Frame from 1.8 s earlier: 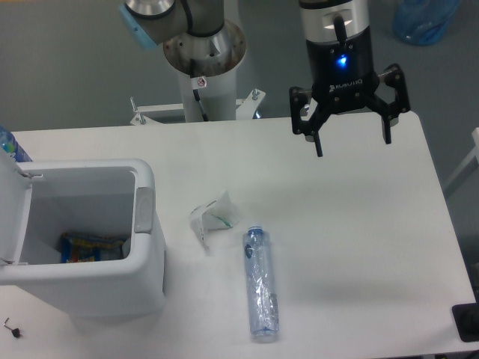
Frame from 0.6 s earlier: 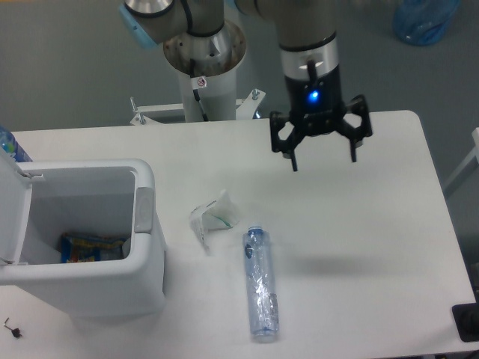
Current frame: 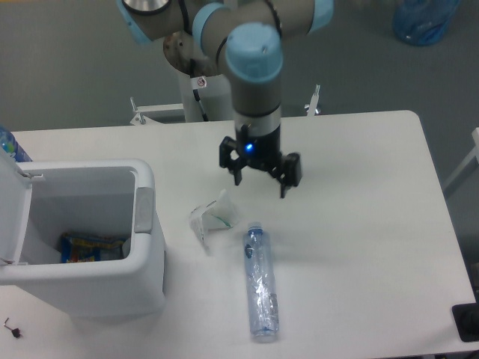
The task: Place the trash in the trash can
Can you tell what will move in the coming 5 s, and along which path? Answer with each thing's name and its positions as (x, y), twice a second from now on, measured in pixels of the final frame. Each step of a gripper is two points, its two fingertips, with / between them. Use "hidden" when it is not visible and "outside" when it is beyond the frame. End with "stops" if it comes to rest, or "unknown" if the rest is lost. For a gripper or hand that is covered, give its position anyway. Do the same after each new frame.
crumpled white plastic wrapper: (214, 218) (214, 218) (214, 218) (218, 223) (223, 227) (233, 235) (247, 248) (250, 250) (169, 225) (107, 212) (98, 228)
gripper: (284, 192)/(242, 181) (250, 205)/(216, 186) (242, 205)/(211, 186) (227, 199)/(227, 199) (237, 202)/(237, 202) (252, 205)/(252, 205) (262, 207)/(262, 207) (270, 202)/(270, 202) (179, 159)/(179, 159) (101, 157)/(101, 157) (128, 169)/(68, 146)

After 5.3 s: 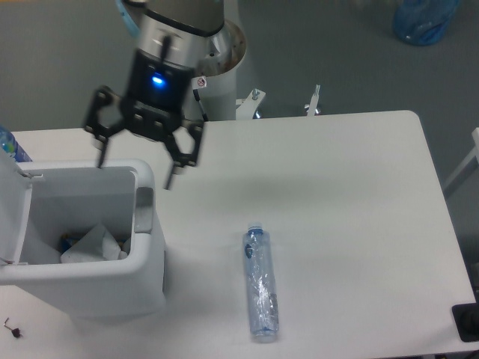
clear blue plastic bottle: (260, 283) (260, 283) (260, 283) (260, 283) (260, 283) (260, 283) (260, 283) (261, 283) (263, 282) (265, 281) (274, 280)
gripper: (159, 186)/(98, 166) (279, 222)/(226, 215) (323, 262)/(272, 260) (314, 293)/(267, 290) (297, 315)/(253, 312) (293, 324)/(250, 321) (286, 322)/(244, 319) (282, 323)/(251, 321) (281, 323)/(252, 321) (281, 323)/(254, 321) (282, 322)/(256, 320)

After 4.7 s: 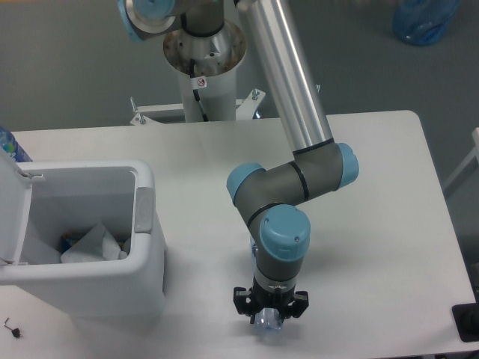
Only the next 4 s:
clear blue plastic bottle: (266, 280) (280, 280) (293, 272) (246, 253) (172, 215) (97, 206) (75, 218) (92, 232) (117, 244)
gripper: (281, 323)/(254, 321) (292, 325)/(265, 324) (326, 312)/(291, 312) (280, 291)/(238, 286) (195, 234)/(148, 227) (105, 232)/(59, 220) (70, 253)/(27, 239) (75, 253)/(8, 230) (156, 255)/(83, 238)

